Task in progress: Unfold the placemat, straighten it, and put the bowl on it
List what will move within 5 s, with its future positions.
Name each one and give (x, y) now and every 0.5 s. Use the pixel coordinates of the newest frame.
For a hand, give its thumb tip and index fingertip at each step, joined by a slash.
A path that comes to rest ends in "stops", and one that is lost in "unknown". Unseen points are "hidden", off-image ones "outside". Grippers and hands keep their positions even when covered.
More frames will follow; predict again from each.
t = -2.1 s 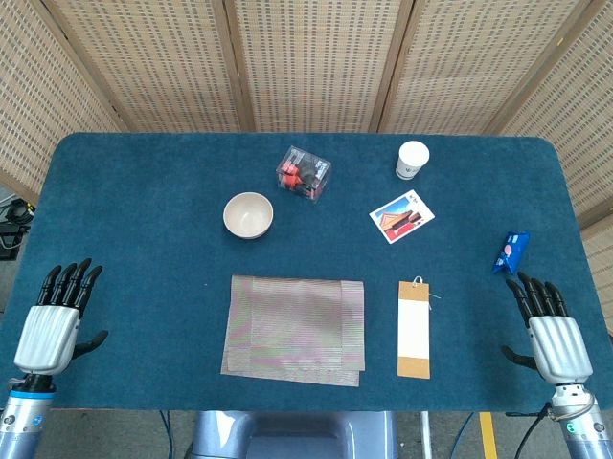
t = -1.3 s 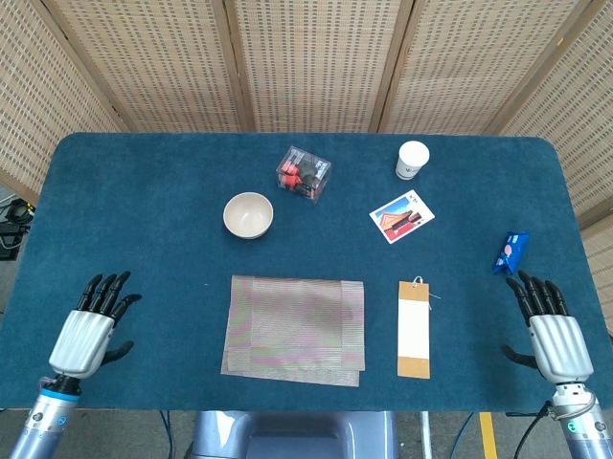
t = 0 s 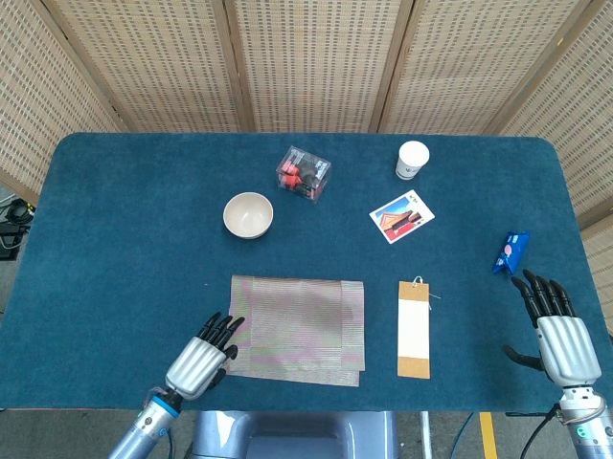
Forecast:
grey-brown woven placemat: (294, 330) (294, 330) (295, 329) (294, 329) (293, 327) (292, 322) (289, 313) (291, 306) (292, 299) (295, 286) (295, 286)
left robot hand: (225, 371)/(236, 352) (229, 371)/(238, 358) (232, 365)/(237, 356) (230, 356)/(234, 348) (231, 324)/(234, 315) (243, 268)/(246, 258) (254, 219)/(259, 207) (250, 205)/(254, 183) (245, 201)/(250, 173) (232, 210)/(240, 177) (171, 248)/(175, 201)
right robot hand: (504, 346)/(511, 277) (504, 346)/(512, 277) (505, 346)/(514, 277) (505, 347)/(515, 278) (507, 347)/(518, 277) (511, 342)/(523, 273) (519, 336)/(534, 268) (520, 335)/(535, 267) (518, 336)/(532, 268) (517, 337)/(531, 268) (507, 344)/(516, 275)

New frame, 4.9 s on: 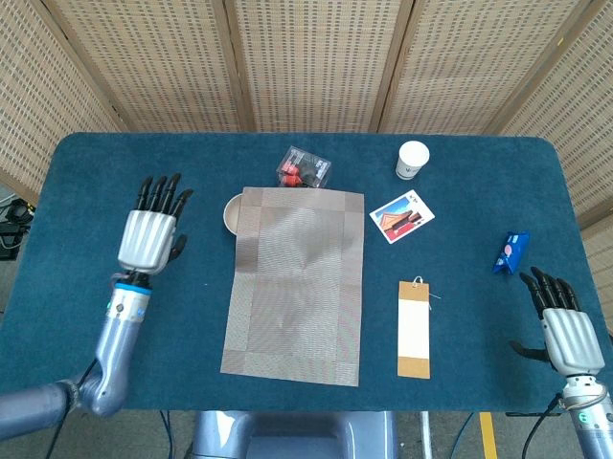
left robot hand: (185, 235)/(192, 191) (117, 299)/(111, 242) (78, 333)/(63, 275) (74, 332)/(57, 273) (76, 331)/(60, 273) (76, 330)/(61, 273) (76, 329)/(62, 272) (77, 329)/(63, 272) (79, 329)/(64, 272) stops
right robot hand: (510, 342)/(520, 273) (498, 350)/(501, 282) (462, 366)/(452, 300) (392, 382)/(369, 321) (373, 385)/(347, 324) (366, 390)/(341, 331) (363, 392)/(338, 333) (356, 393)/(333, 333) (351, 390)/(330, 330) (344, 383)/(325, 331) (334, 374)/(318, 338)

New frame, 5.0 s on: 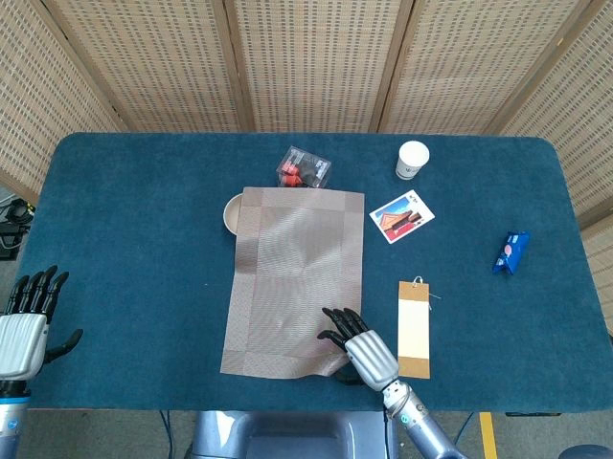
grey-brown woven placemat: (295, 284) (295, 284) (296, 284) (304, 287) (320, 296) (361, 296) (370, 296) stops
left robot hand: (81, 330)/(68, 273) (82, 330)/(69, 273) (83, 330)/(70, 273) (84, 330)/(71, 273) (84, 330)/(72, 273) (81, 328)/(69, 271) (81, 328)/(70, 271) (83, 327)/(71, 271) (98, 326)/(89, 264) (148, 308)/(159, 251) (227, 296)/(251, 253)
right robot hand: (334, 374)/(318, 338) (329, 372)/(326, 353) (333, 368)/(331, 354) (356, 358)/(354, 347) (403, 343)/(399, 329) (452, 306)/(448, 287) (469, 294)/(465, 273) (484, 303)/(494, 246) (495, 319)/(513, 254) (502, 326)/(523, 258) (507, 322)/(532, 254)

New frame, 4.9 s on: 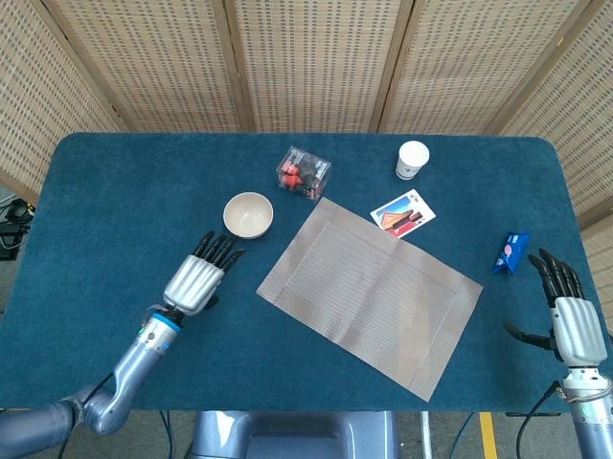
grey-brown woven placemat: (370, 297) (370, 297) (370, 297) (370, 297) (361, 299) (327, 304) (313, 317) (314, 325) stops
beige bowl: (248, 215) (248, 215) (248, 215) (248, 215) (248, 215) (240, 215) (226, 219) stops
left robot hand: (217, 298)/(243, 251) (257, 289)/(277, 260) (267, 286)/(285, 262) (275, 286)/(288, 267) (266, 291)/(277, 272) (229, 304)/(239, 286) (216, 330)/(227, 313) (221, 353)/(233, 338) (220, 363)/(237, 343) (204, 358)/(239, 309) (198, 300)/(220, 249)
right robot hand: (505, 323)/(529, 255) (513, 318)/(542, 250) (518, 314)/(551, 246) (518, 313)/(552, 246) (511, 318)/(542, 249) (504, 322)/(531, 253) (499, 325)/(523, 256) stops

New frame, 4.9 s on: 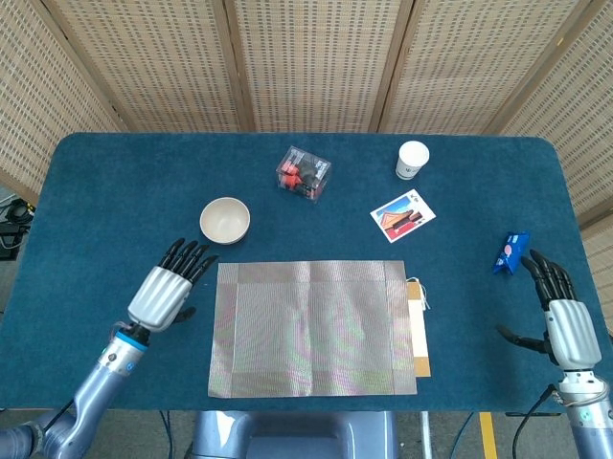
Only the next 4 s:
beige bowl: (225, 221) (225, 221) (225, 221) (225, 221) (220, 225) (231, 230) (263, 276) (290, 312) (295, 311)
left robot hand: (194, 309)/(218, 256) (210, 265)/(225, 220) (216, 251)/(227, 221) (222, 239)/(229, 224) (217, 242)/(224, 228) (226, 248)/(234, 233) (255, 292)/(265, 278) (277, 328)/(293, 311) (274, 334)/(305, 297)
right robot hand: (497, 327)/(521, 257) (506, 319)/(532, 251) (510, 316)/(539, 249) (513, 314)/(544, 247) (512, 315)/(541, 248) (510, 317)/(537, 250) (506, 320)/(533, 252) (503, 322)/(529, 254) (502, 323)/(528, 254)

